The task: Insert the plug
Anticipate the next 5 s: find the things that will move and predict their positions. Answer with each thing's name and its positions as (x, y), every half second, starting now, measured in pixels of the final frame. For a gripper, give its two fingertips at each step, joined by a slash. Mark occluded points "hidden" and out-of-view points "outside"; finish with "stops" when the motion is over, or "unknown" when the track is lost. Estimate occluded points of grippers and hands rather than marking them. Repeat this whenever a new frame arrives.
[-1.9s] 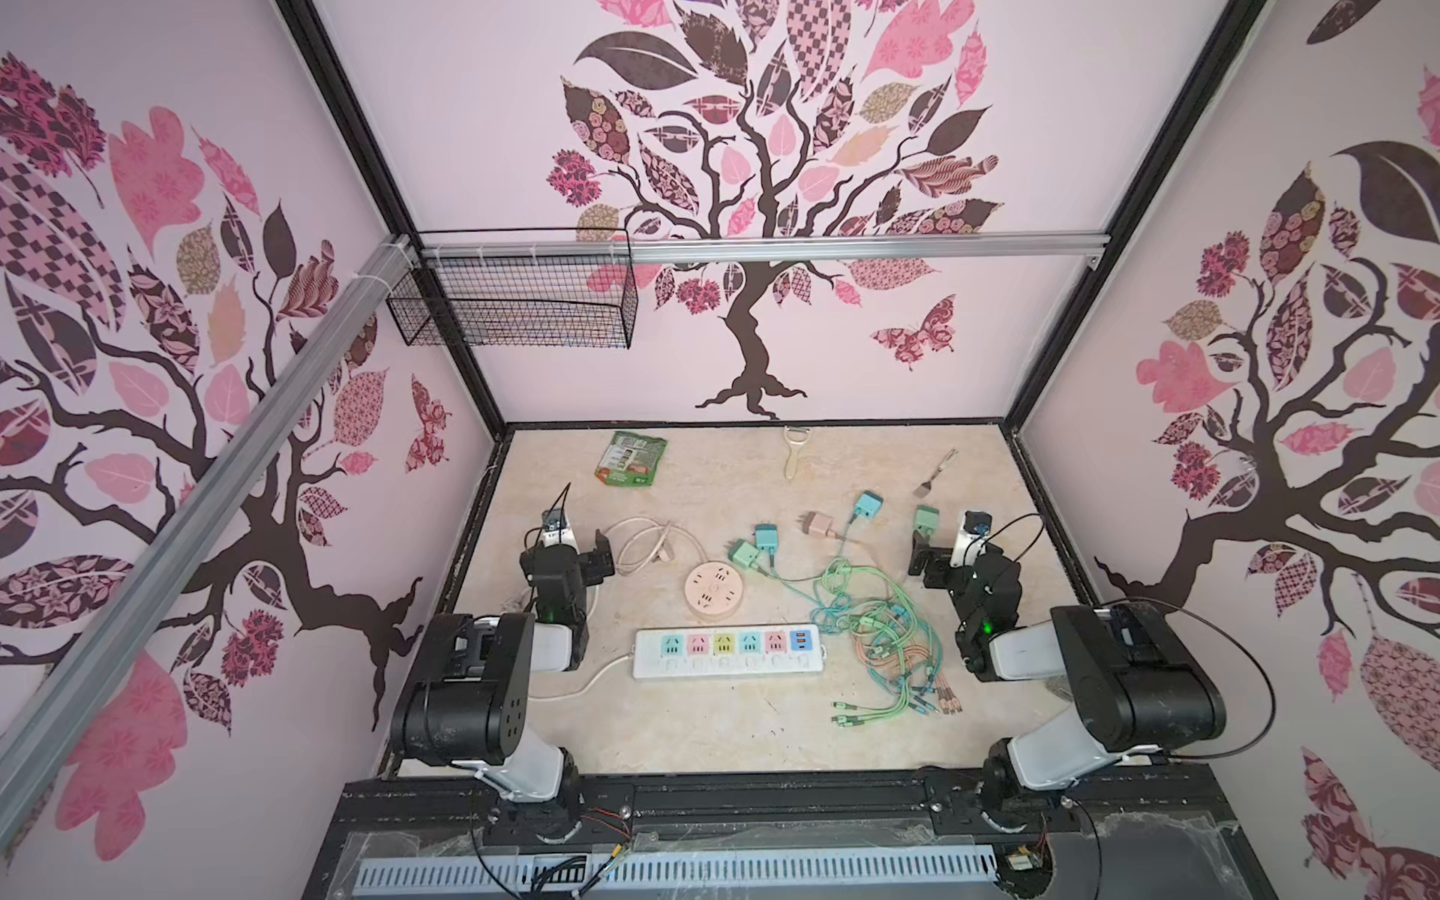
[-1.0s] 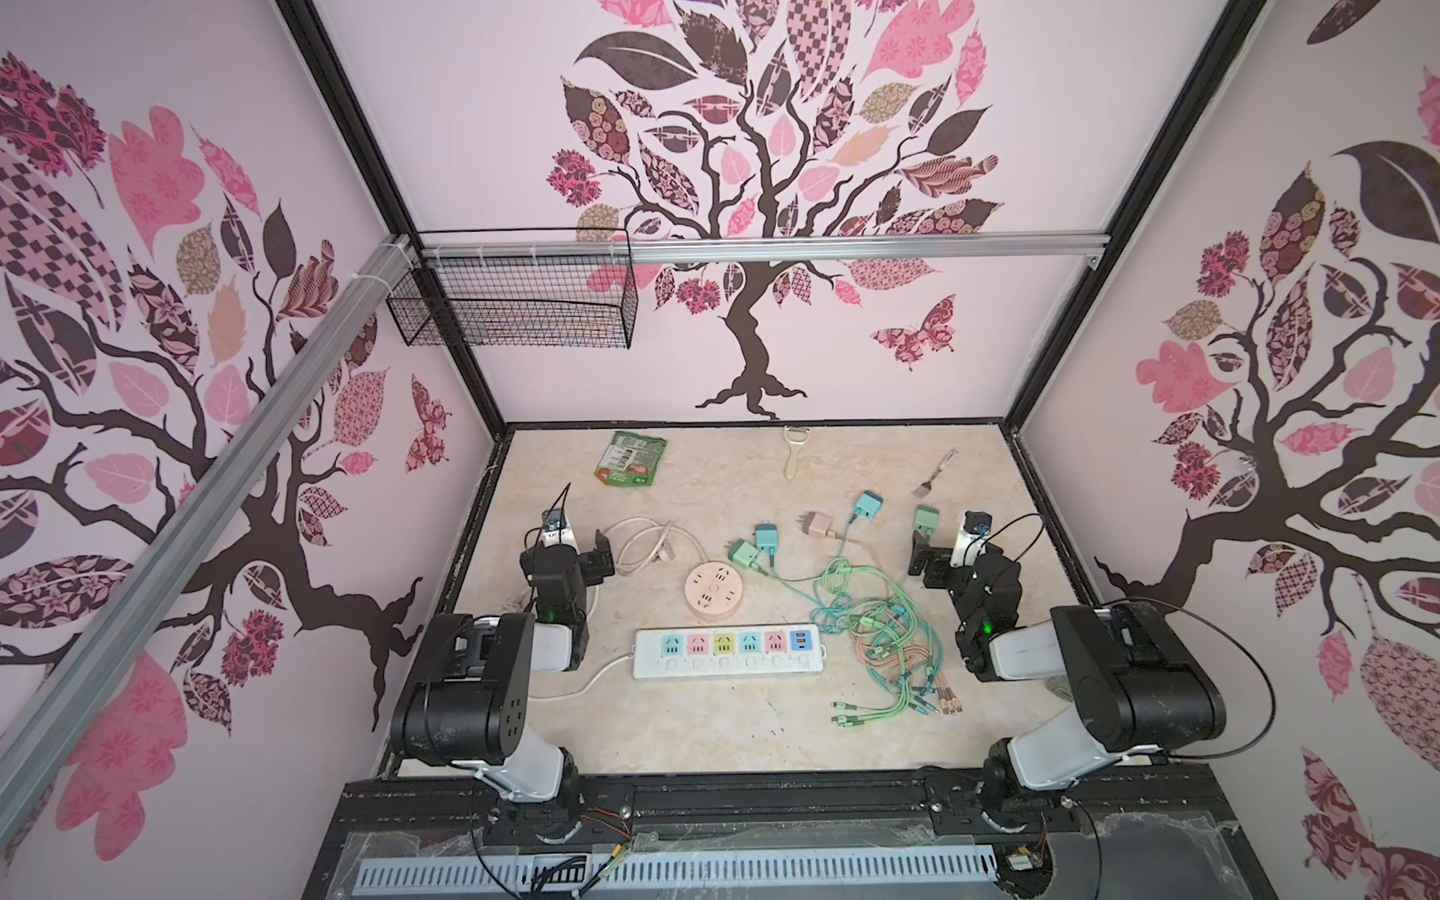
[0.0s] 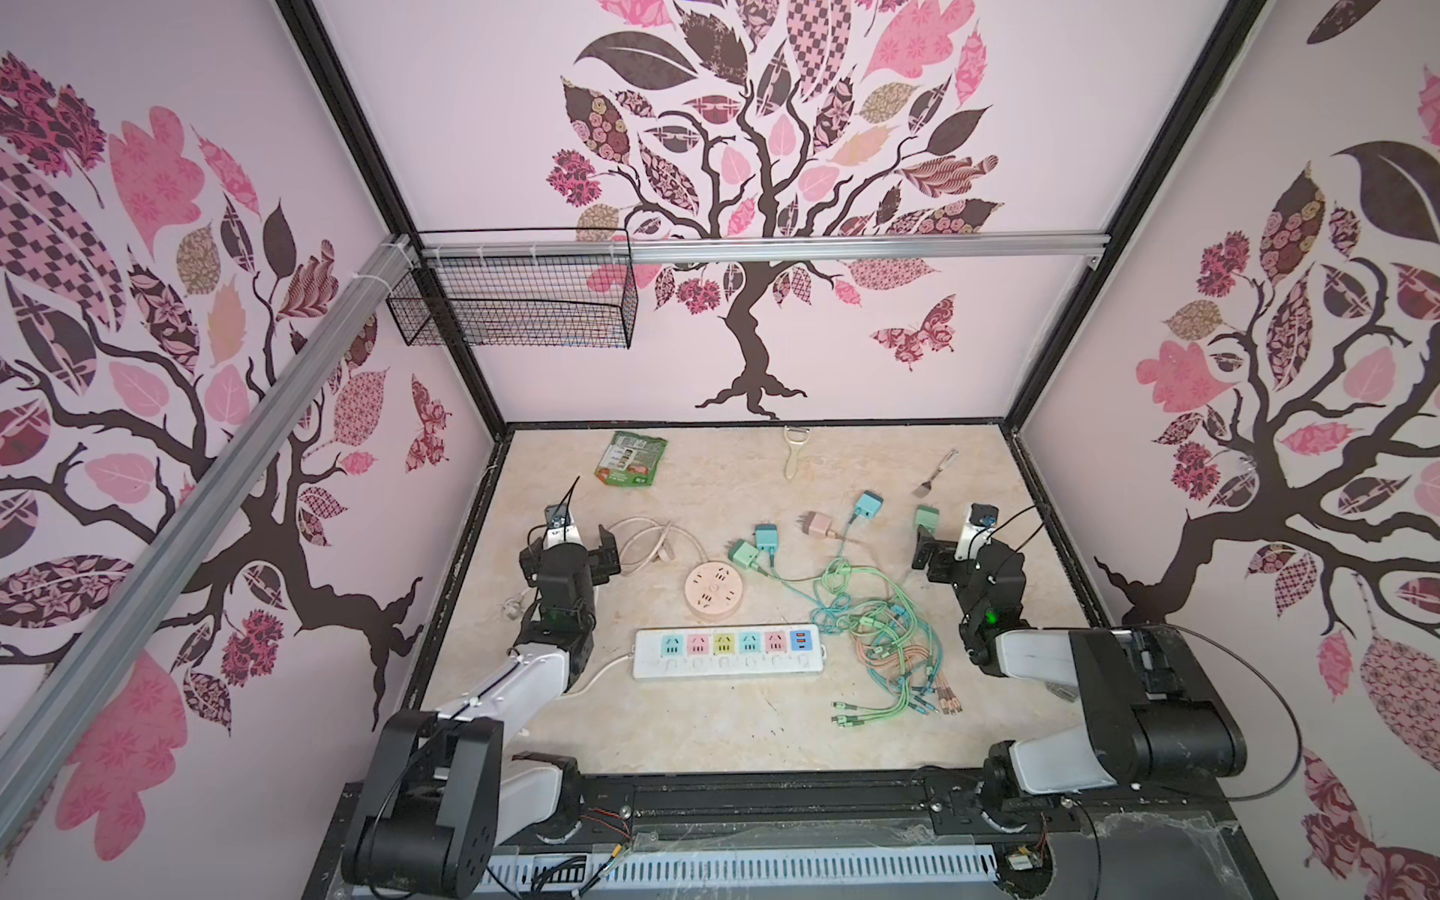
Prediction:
light green charger plug: (745, 553) (745, 553) (745, 553) (745, 553) (745, 553) (745, 553) (745, 553) (745, 553) hidden hidden (767, 520)
robot's left gripper: (541, 538)/(599, 526) (584, 519)/(645, 513) (582, 545)/(646, 545) (584, 561)/(648, 569) (589, 573)/(651, 581) stops
robot's right gripper: (922, 528)/(975, 533) (887, 511)/(937, 506) (837, 518)/(876, 500) (798, 537)/(827, 517) (764, 546)/(787, 529) (746, 553)/(766, 538) (744, 566)/(764, 551) (738, 562)/(758, 547) (734, 560)/(753, 545) (742, 553)/(758, 541) (757, 546)/(773, 533)

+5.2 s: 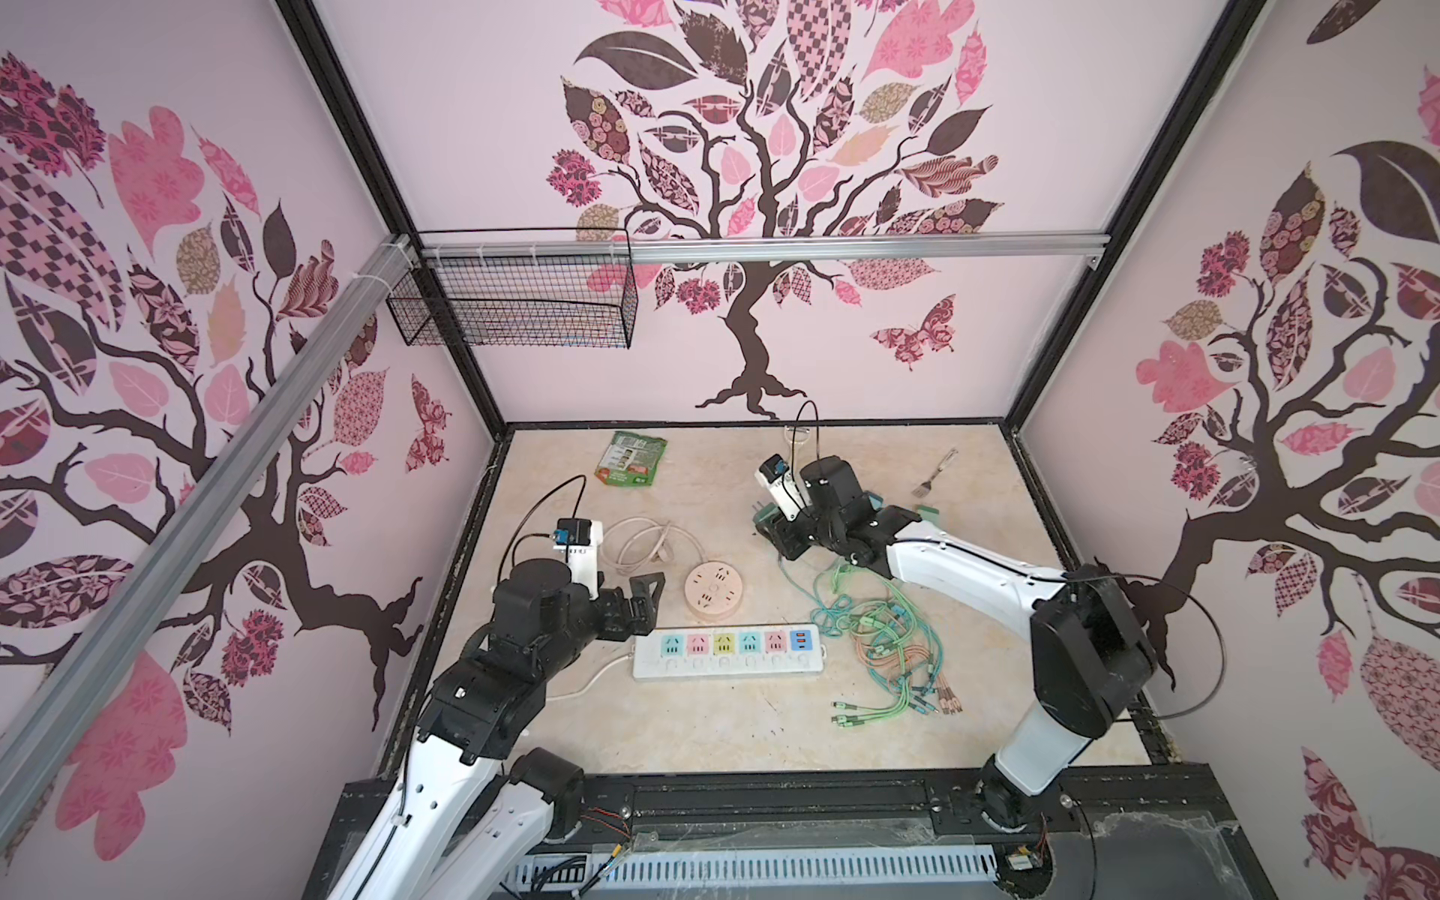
light green charger plug: (767, 520) (790, 520) (790, 546) (785, 568) (774, 583) (772, 589) (772, 592) (772, 591) (774, 588) (774, 583) (774, 562)
robot's left gripper: (604, 575)/(663, 578) (631, 574)/(683, 575) (685, 567)/(721, 569) (704, 570)/(732, 572) (726, 587)/(749, 589) (737, 591)/(757, 592) (751, 593)/(765, 594) (755, 594)/(765, 594) (758, 591)/(767, 591) (757, 580)/(766, 581) (755, 559)/(763, 563)
robot's right gripper: (759, 527)/(776, 513) (780, 528)/(797, 512) (783, 564)/(796, 543) (770, 586)/(780, 562) (762, 598)/(771, 572) (757, 607)/(766, 580) (755, 611)/(763, 584) (755, 608)/(765, 581) (759, 604)/(772, 575) (790, 607)/(815, 571) (793, 631)/(805, 606)

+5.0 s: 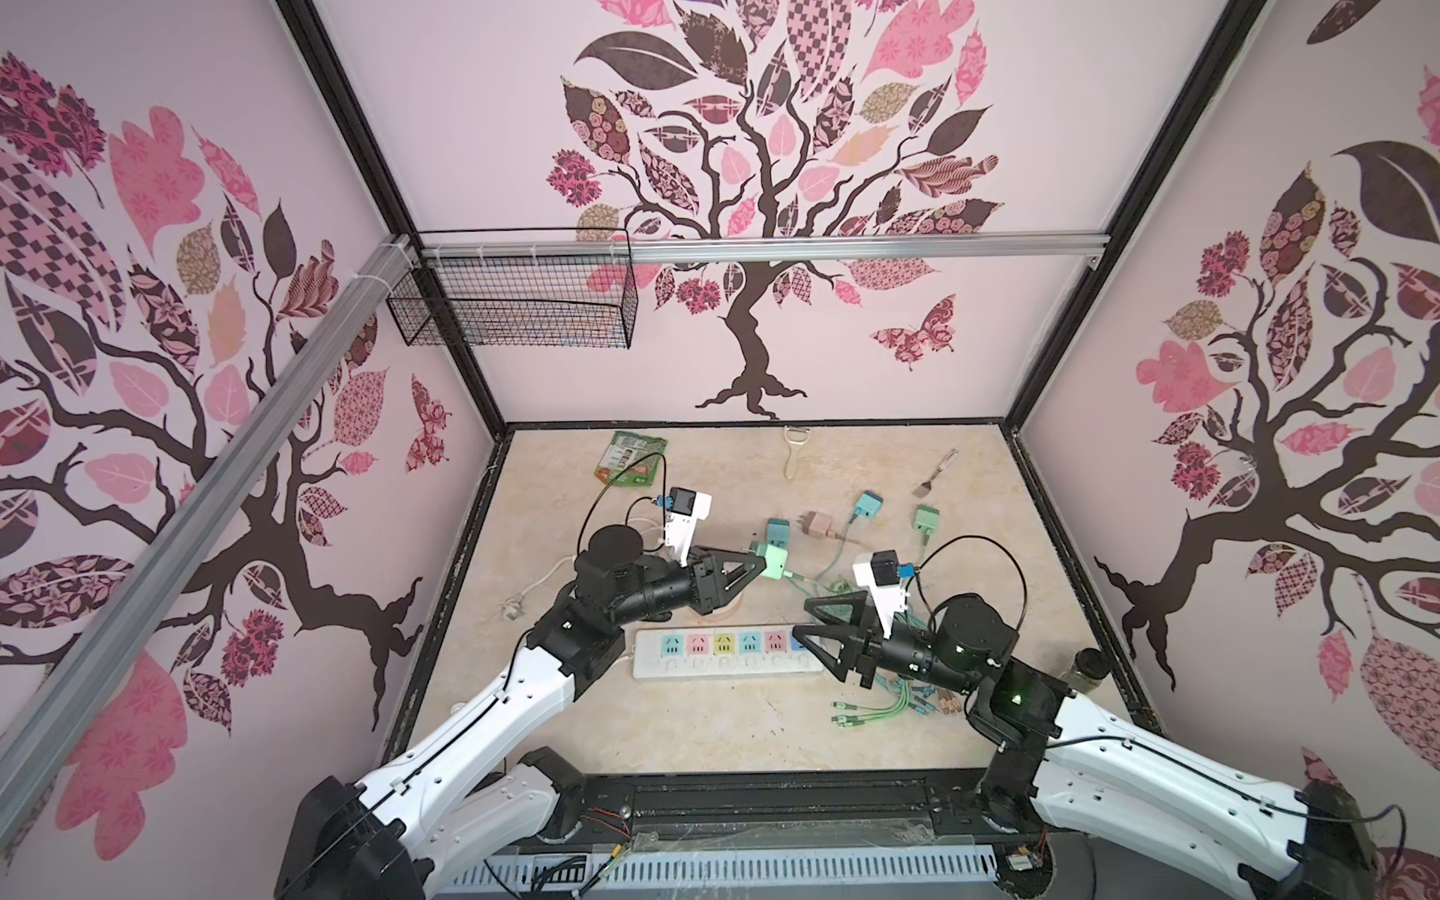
light green charger plug: (774, 562) (781, 551) (799, 567) (812, 578) (823, 580) (828, 579) (830, 583) (826, 585) (816, 567) (792, 541) (752, 522)
robot's left gripper: (755, 559)/(763, 563) (762, 550)/(767, 556) (778, 560)/(781, 571) (794, 573)/(796, 586) (805, 578)/(807, 591) (812, 580)/(814, 594) (815, 583)/(817, 598) (809, 582)/(815, 603) (767, 579)/(785, 615) (699, 576)/(730, 591) (669, 596)/(703, 604)
robot's right gripper: (793, 631)/(805, 606) (794, 620)/(797, 598) (801, 610)/(800, 589) (803, 605)/(801, 584) (811, 602)/(808, 580) (827, 596)/(823, 574) (829, 590)/(827, 574) (826, 590)/(824, 576) (820, 564)/(825, 552) (789, 541)/(798, 530) (750, 513)/(760, 504)

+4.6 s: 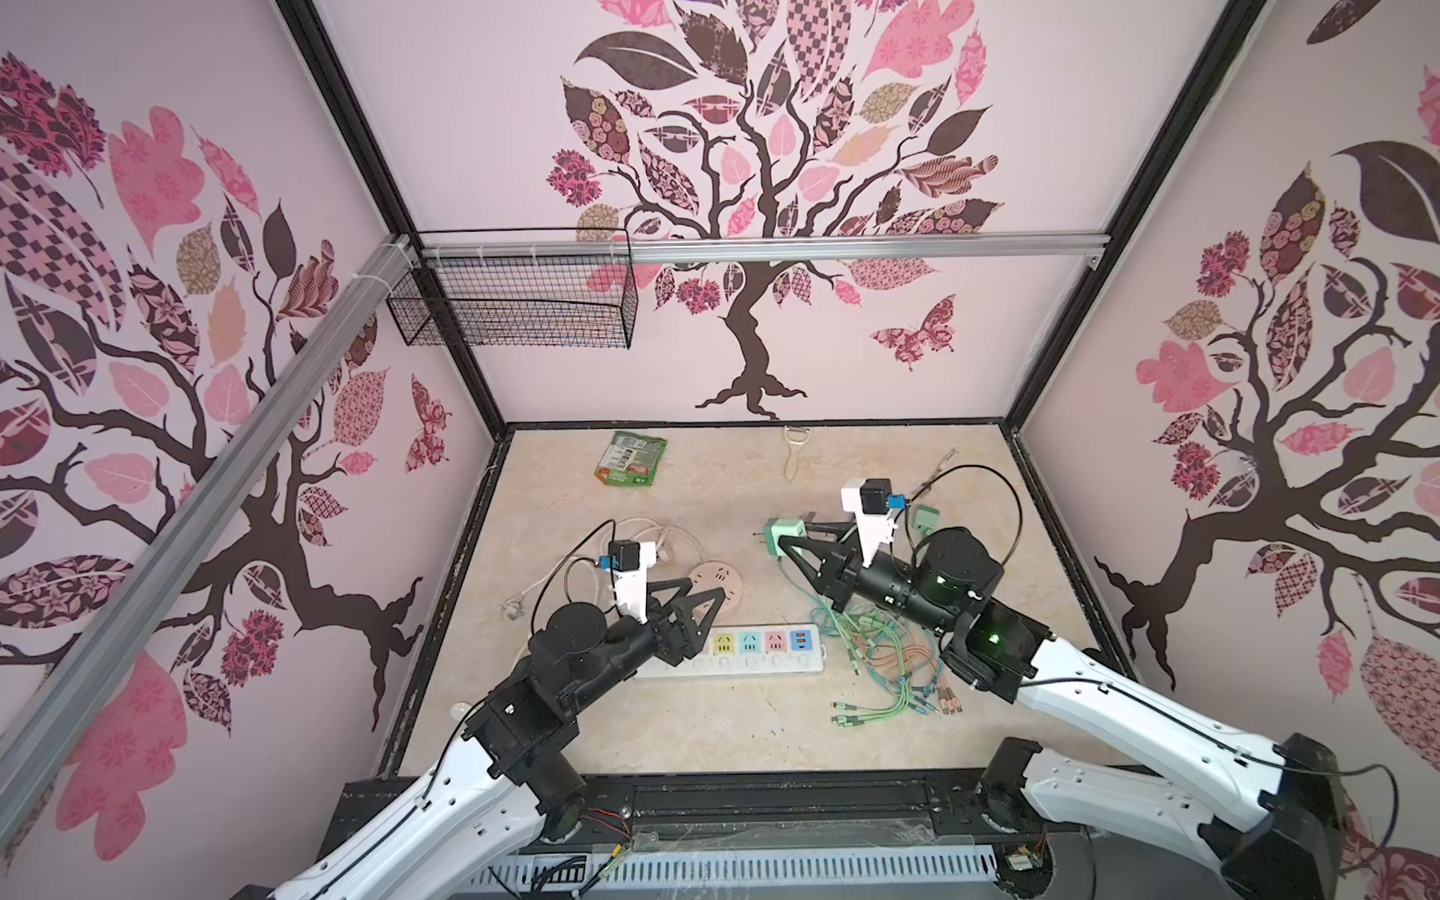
light green charger plug: (788, 535) (744, 519) (700, 502) (684, 485) (687, 494) (701, 522) (718, 536) (726, 546) (730, 553) (734, 563) (730, 566)
robot's left gripper: (692, 583)/(724, 594) (663, 598)/(698, 605) (651, 606)/(686, 612) (644, 612)/(681, 618) (643, 620)/(681, 620) (650, 617)/(684, 615) (651, 610)/(680, 604) (667, 613)/(691, 608) (675, 610)/(694, 607) (681, 603)/(696, 600) (683, 598)/(694, 595)
robot's right gripper: (782, 537)/(791, 526) (741, 506)/(751, 496) (697, 501)/(706, 493) (686, 489)/(694, 483) (674, 486)/(683, 480) (695, 525)/(704, 518) (711, 538)/(721, 530) (717, 547)/(726, 538) (720, 551)/(729, 543) (725, 565)/(734, 556) (724, 566)/(732, 558)

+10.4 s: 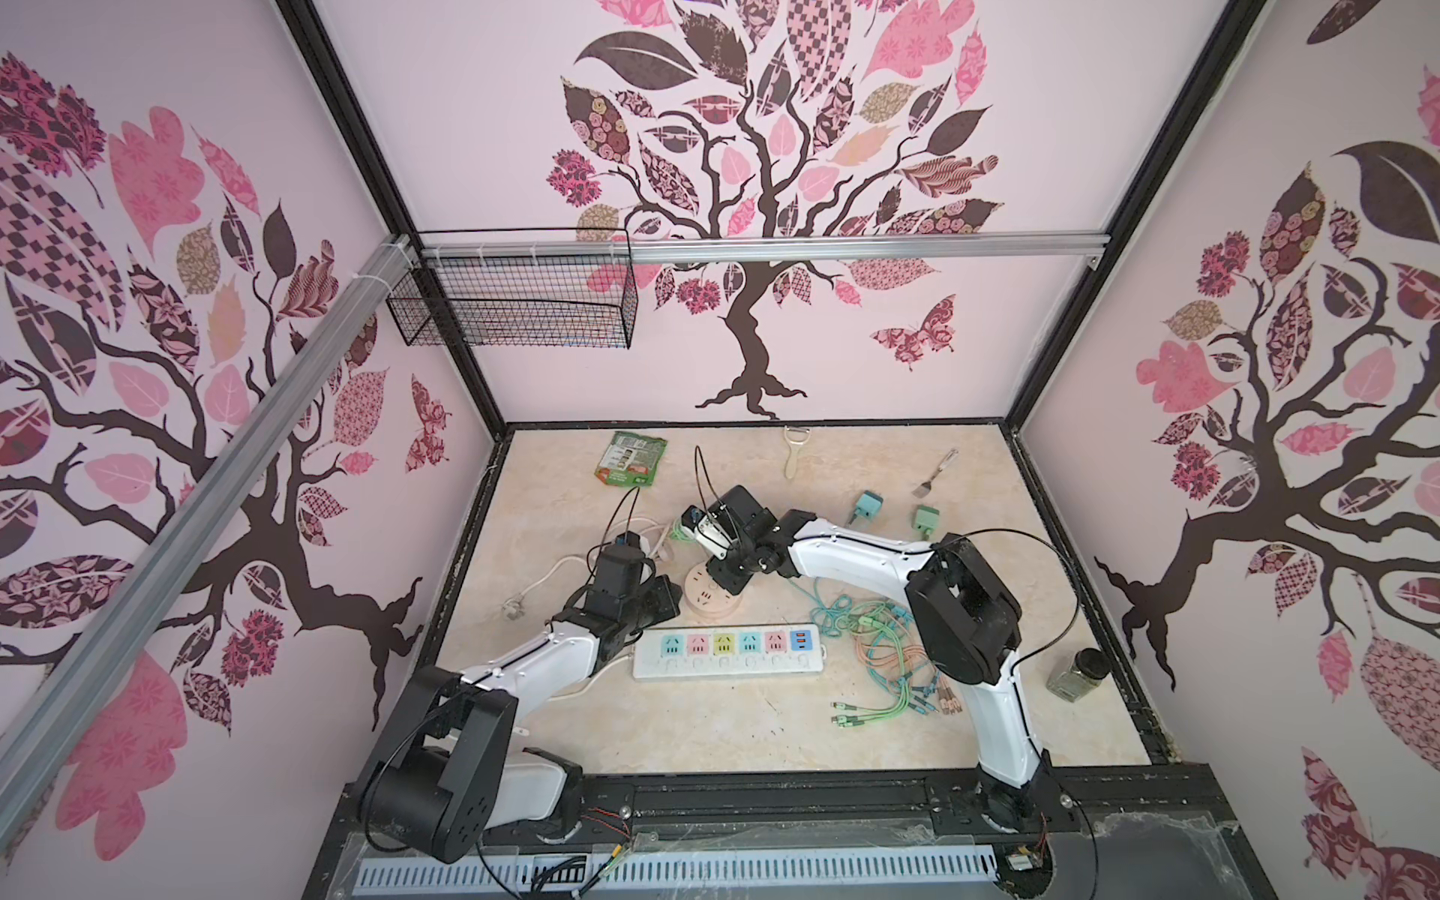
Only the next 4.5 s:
robot's left gripper: (673, 592)/(680, 589) (667, 595)/(675, 591) (662, 595)/(675, 590) (658, 595)/(675, 589) (642, 597)/(671, 588) (637, 602)/(668, 594) stops
robot's right gripper: (715, 573)/(725, 561) (722, 585)/(735, 569) (734, 602)/(757, 577) (752, 623)/(777, 598) (792, 586)/(824, 565) (800, 573)/(831, 554) (776, 556)/(809, 540) (766, 549)/(800, 542) (762, 539)/(792, 533) (767, 537)/(787, 534)

